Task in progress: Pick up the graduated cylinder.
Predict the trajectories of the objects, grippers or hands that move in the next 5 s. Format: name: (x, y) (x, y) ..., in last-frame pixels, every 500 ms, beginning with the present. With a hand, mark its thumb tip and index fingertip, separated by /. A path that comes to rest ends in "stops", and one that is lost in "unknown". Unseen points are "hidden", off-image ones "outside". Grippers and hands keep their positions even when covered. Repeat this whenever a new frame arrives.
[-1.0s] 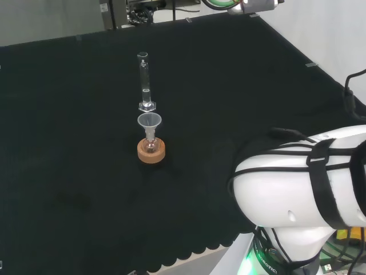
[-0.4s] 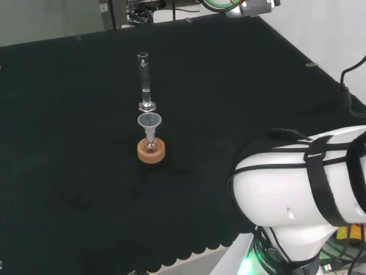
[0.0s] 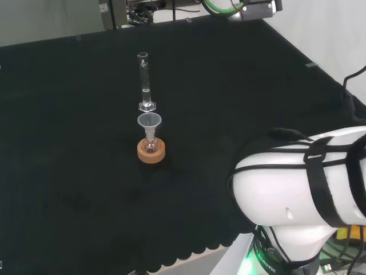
white and black robot hand: outside (194, 3)/(202, 0) (188, 23)/(194, 2) (176, 52)/(181, 29) (164, 63)/(167, 41) (157, 74)/(159, 52) (156, 79)/(156, 57) (153, 84)/(150, 61) (148, 85)/(146, 64) (144, 85)/(141, 64) (141, 86)/(136, 66)

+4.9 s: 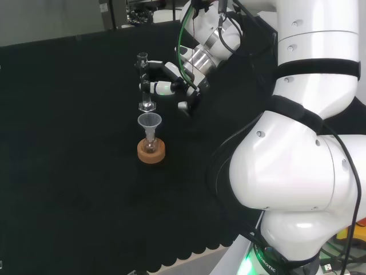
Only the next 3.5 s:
white and black robot hand: (141, 87)/(137, 66) (140, 86)/(135, 66) (138, 86)/(134, 66) (137, 85)/(132, 68) (136, 84)/(131, 70) (138, 84)/(133, 71) (139, 83)/(135, 71) (140, 82)/(137, 74)

